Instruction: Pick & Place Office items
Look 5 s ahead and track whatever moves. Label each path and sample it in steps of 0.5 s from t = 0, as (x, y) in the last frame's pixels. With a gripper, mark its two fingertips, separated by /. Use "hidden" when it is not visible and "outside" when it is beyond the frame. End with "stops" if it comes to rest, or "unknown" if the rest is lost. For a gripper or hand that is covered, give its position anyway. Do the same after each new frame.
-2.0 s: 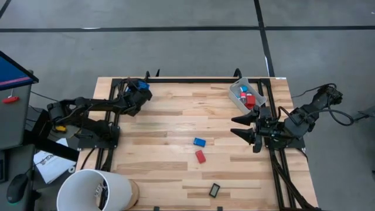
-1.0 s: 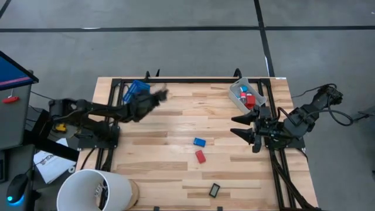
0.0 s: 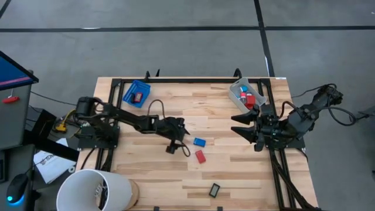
robot's left gripper: (189, 135)/(186, 146) (197, 138)/(194, 149) (199, 135)/(196, 145) (198, 135)/(195, 146) (202, 137)/(198, 148) (202, 138)/(199, 148) (201, 141)/(199, 148) (202, 138)/(201, 145) (200, 129)/(200, 133) (199, 135)/(197, 144) (199, 137)/(197, 146)

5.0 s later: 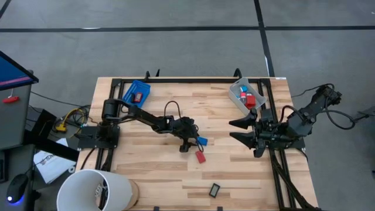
blue rectangular stamp: (202, 141) (202, 141) (204, 139) (204, 128) (192, 110) (170, 94) (159, 92) (147, 90) (140, 89) (139, 91) (138, 93)
robot's left gripper: (199, 137)/(197, 146) (199, 137)/(198, 144) (200, 137)/(199, 143) (201, 135)/(202, 140) (192, 106)/(195, 110) (162, 98)/(166, 100) (148, 102)/(153, 102) (141, 99)/(145, 96) (139, 97)/(143, 94) (139, 95)/(143, 91) (139, 94)/(144, 90)
robot's right gripper: (230, 133)/(229, 123) (230, 133)/(229, 123) (230, 133)/(229, 123) (230, 133)/(229, 123) (230, 133)/(229, 123) (229, 130)/(229, 120) (230, 130)/(229, 119) (231, 128)/(231, 118) (232, 124)/(232, 114) stops

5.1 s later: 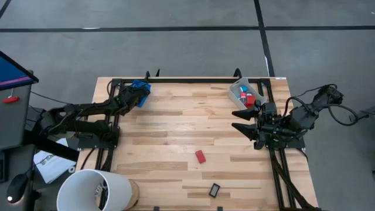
red rectangular stamp: (200, 156) (200, 156) (200, 156) (200, 156) (200, 156) (200, 156) (200, 157) (200, 159) (200, 160) (199, 161) (190, 147)
robot's left gripper: (140, 95)/(146, 90) (168, 119)/(171, 126) (172, 129)/(172, 140) (195, 139)/(191, 151) (201, 146)/(194, 158) (202, 147)/(194, 159) (202, 150)/(195, 161) (201, 153)/(195, 162) (200, 156)/(196, 162) (197, 156)/(194, 161) (196, 148)/(195, 154)
robot's right gripper: (232, 123)/(232, 113) (232, 123)/(232, 113) (233, 125)/(232, 115) (230, 134)/(230, 125) stops

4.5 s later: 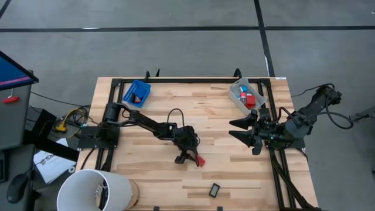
red rectangular stamp: (199, 161) (190, 147) (181, 133) (169, 118) (152, 101) (138, 89) (138, 91) (139, 92) (140, 94) stops
robot's left gripper: (197, 156)/(194, 161) (196, 148)/(195, 154) (183, 128)/(185, 134) (161, 123)/(166, 124) (146, 107)/(150, 105) (136, 95)/(139, 92) (134, 95)/(138, 91) (134, 99)/(138, 95) (136, 98)/(140, 94) (140, 96)/(145, 92) (161, 106)/(165, 108)
robot's right gripper: (229, 131)/(230, 123) (229, 131)/(230, 123) (230, 131)/(230, 121) (230, 131)/(230, 121) (231, 126)/(232, 116) (232, 124)/(232, 113) stops

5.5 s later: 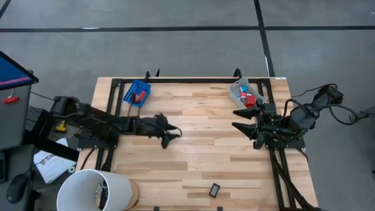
black rectangular stamp: (214, 190) (214, 190) (214, 190) (214, 190) (215, 190) (215, 190) (215, 191) (216, 189) (217, 188) (217, 187) (219, 177)
robot's left gripper: (176, 127)/(179, 134) (193, 147)/(192, 158) (203, 161)/(200, 173) (211, 176)/(205, 190) (213, 179)/(205, 194) (217, 181)/(209, 196) (217, 185)/(209, 200) (216, 180)/(212, 197) (218, 179)/(213, 195) (220, 181)/(214, 197) (220, 182)/(216, 194)
robot's right gripper: (232, 123)/(233, 112) (231, 123)/(232, 113) (232, 136)/(230, 125) (238, 149)/(234, 137) (239, 151)/(235, 138) (236, 146)/(232, 134) stops

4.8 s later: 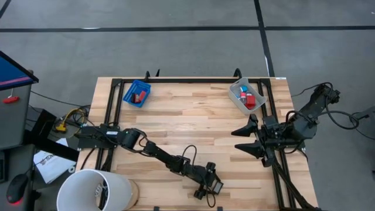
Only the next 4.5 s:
black rectangular stamp: (217, 187) (222, 163) (198, 141) (177, 123) (157, 108) (138, 92) stops
robot's left gripper: (220, 183)/(215, 196) (224, 160)/(223, 173) (199, 140)/(198, 152) (178, 112)/(184, 121) (150, 90)/(160, 92) (134, 89)/(144, 88) (133, 92)/(144, 90) (155, 96)/(162, 103) (153, 108)/(156, 118) (149, 113)/(150, 125)
robot's right gripper: (235, 145)/(232, 134) (236, 145)/(232, 133) (248, 126)/(248, 116) (259, 109)/(258, 101) (258, 111)/(258, 103) (257, 111)/(257, 103) (257, 110)/(256, 102) (257, 110)/(256, 103) (260, 107)/(259, 100) (263, 108)/(261, 101)

